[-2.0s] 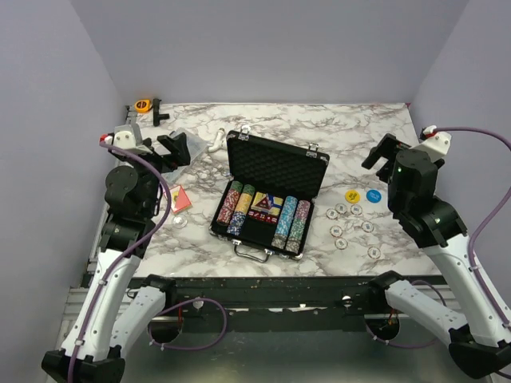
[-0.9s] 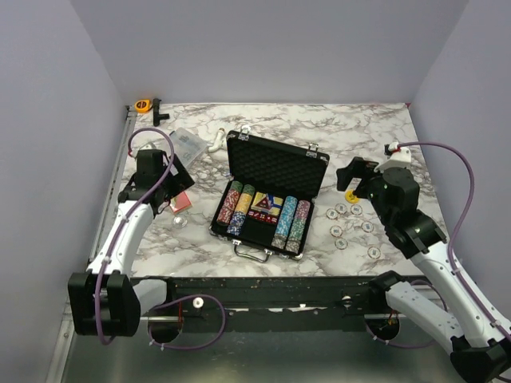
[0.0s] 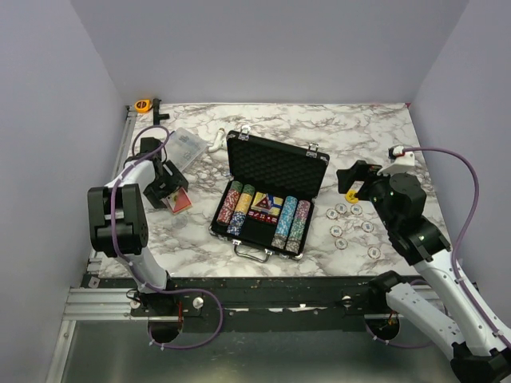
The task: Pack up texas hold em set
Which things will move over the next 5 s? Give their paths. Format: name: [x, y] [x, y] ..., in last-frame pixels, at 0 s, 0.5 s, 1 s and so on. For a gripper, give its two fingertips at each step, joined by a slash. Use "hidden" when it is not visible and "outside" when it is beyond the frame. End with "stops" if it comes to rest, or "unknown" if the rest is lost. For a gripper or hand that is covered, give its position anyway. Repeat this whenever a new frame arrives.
red card deck: [178, 199] [178, 199] [178, 199] [178, 199] [178, 192] [194, 196] [231, 214] [256, 227] [260, 227] stops
robot's left gripper: [168, 205]/[186, 191] [169, 205]/[185, 192] [169, 203]/[184, 194] [170, 203]/[185, 194] [169, 201]/[184, 193] [191, 199]/[205, 188] [245, 220]/[258, 208] [248, 232]/[259, 217] [254, 231]/[264, 216] [255, 236]/[264, 220] [253, 240]/[266, 217]
robot's right gripper: [339, 170]/[367, 173] [339, 170]/[367, 173] [338, 170]/[366, 173] [340, 169]/[368, 172] [340, 169]/[368, 172] [338, 169]/[366, 173] [338, 170]/[366, 173] [337, 170]/[364, 174] [337, 171]/[364, 174] [326, 178]/[351, 179] [323, 180]/[349, 180]

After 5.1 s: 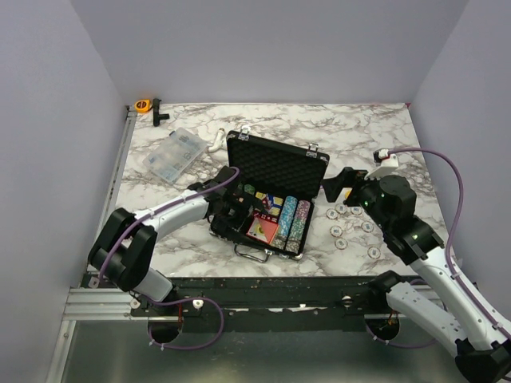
robot's left gripper: [253, 240]/[267, 215] [247, 226]/[269, 211] [264, 208]/[286, 215] [268, 204]/[290, 217] [265, 213]/[283, 225] [262, 217]/[276, 226] [250, 219]/[268, 228] [205, 212]/[229, 210] [175, 231]/[191, 216] [176, 227]/[188, 215] [172, 229]/[186, 216]
robot's right gripper: [323, 180]/[349, 180] [319, 182]/[345, 182] [322, 185]/[348, 188] [331, 180]/[358, 186] stops

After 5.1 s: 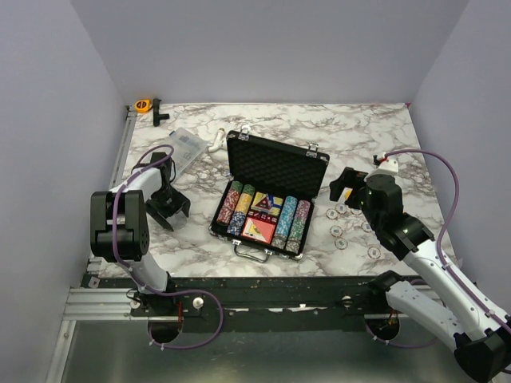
clear dealer button: [179, 220] [176, 219] [176, 211] hidden hidden hidden [252, 227] stops
robot's left gripper: [172, 229]/[186, 216] [172, 226]/[182, 218] [185, 203]/[198, 198] [254, 218]/[266, 222] [265, 226]/[276, 232] [256, 225]/[278, 238] [257, 193]/[282, 208] [253, 182]/[278, 200] [248, 178]/[273, 197] stops
robot's right gripper: [332, 182]/[359, 188] [332, 183]/[359, 188] [332, 183]/[359, 188] [335, 181]/[362, 187] [337, 181]/[365, 187] [336, 181]/[364, 188] [337, 187]/[364, 198] [357, 187]/[379, 200] [346, 183]/[365, 193] [343, 188]/[361, 198] [344, 189]/[359, 197]

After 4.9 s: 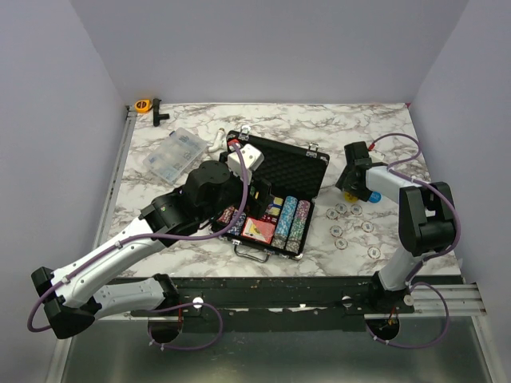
yellow blind button: [351, 195] [349, 194] [355, 197] [347, 198] [300, 213] [266, 220] hidden hidden hidden [250, 226] [250, 226]
robot's left gripper: [248, 177]/[273, 196] [247, 177]/[272, 195] [244, 175]/[270, 192] [233, 168]/[260, 182] [223, 164]/[251, 175] [190, 160]/[223, 163] [186, 159]/[218, 160] [186, 159]/[219, 160] [188, 159]/[220, 161] stops
robot's right gripper: [344, 189]/[359, 197] [346, 189]/[357, 195] [353, 192]/[364, 198] [346, 190]/[357, 196] [293, 213]/[304, 213] [251, 219]/[262, 215] [242, 224]/[251, 218] [243, 225]/[252, 218] [238, 227]/[257, 214] [281, 190]/[309, 186] [357, 184]/[378, 203]

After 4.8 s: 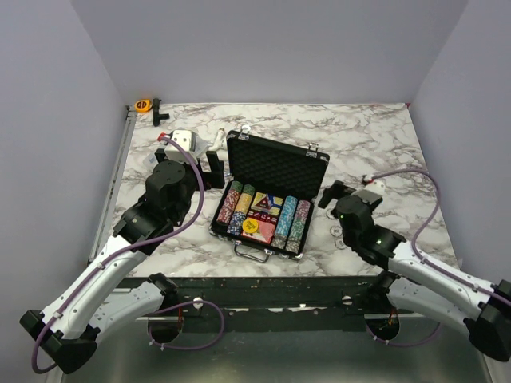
blue blind button: hidden [374, 195] [374, 195] [374, 195] [374, 195] [373, 199] [341, 213] [286, 216] hidden hidden hidden
robot's right gripper: [327, 189]/[353, 199] [372, 183]/[388, 204] [368, 187]/[383, 204] [370, 190]/[381, 202] [371, 191]/[380, 201] [371, 194]/[380, 203] [336, 208]/[346, 213] [279, 215]/[289, 213] [249, 218]/[259, 213] [244, 224]/[254, 218] [242, 227]/[253, 219]

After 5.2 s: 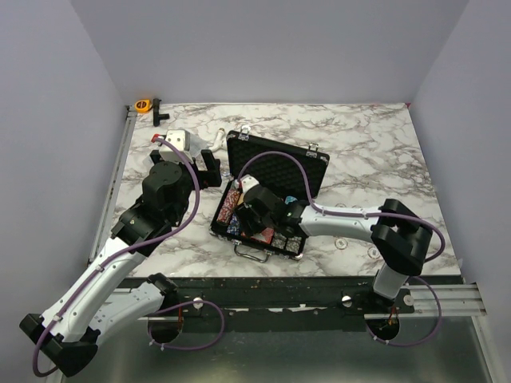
white poker chip: hidden hidden hidden [332, 214] [332, 214] [332, 214] [332, 214] [332, 214] [331, 213] [330, 212] [307, 238]
robot's right gripper: [241, 227]/[254, 217] [261, 210]/[276, 203] [318, 202]/[333, 207] [344, 205]/[356, 216] [337, 201]/[349, 210] [335, 203]/[346, 211] [337, 205]/[348, 213] [325, 203]/[342, 213] [324, 204]/[337, 214] [330, 209]/[336, 213] [333, 210]/[337, 212]

